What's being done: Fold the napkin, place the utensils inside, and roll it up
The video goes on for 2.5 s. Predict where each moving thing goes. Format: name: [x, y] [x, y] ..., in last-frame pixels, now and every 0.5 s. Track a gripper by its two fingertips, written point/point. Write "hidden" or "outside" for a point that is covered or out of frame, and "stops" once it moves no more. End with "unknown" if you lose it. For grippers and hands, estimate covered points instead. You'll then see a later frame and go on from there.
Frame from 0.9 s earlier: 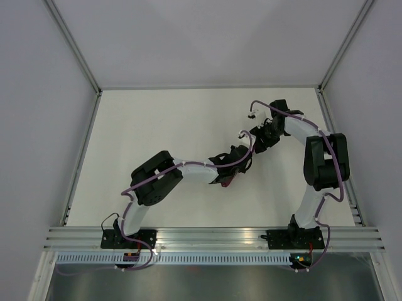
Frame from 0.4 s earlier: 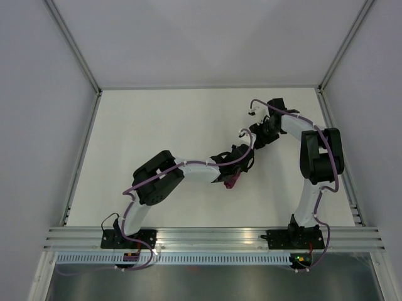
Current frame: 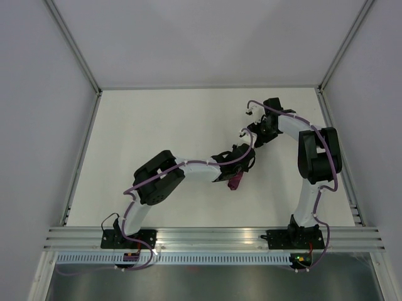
robot's left gripper: [244, 161]/[247, 162] [237, 161]/[255, 169] [234, 160]/[252, 165] [225, 160]/[243, 165] [223, 153]/[242, 159] [172, 135]/[193, 137]
robot's right gripper: [255, 146]/[264, 141] [251, 144]/[260, 139] [246, 140]/[254, 135] [246, 139]/[254, 134] [260, 126]/[271, 121] [284, 123]/[300, 118]

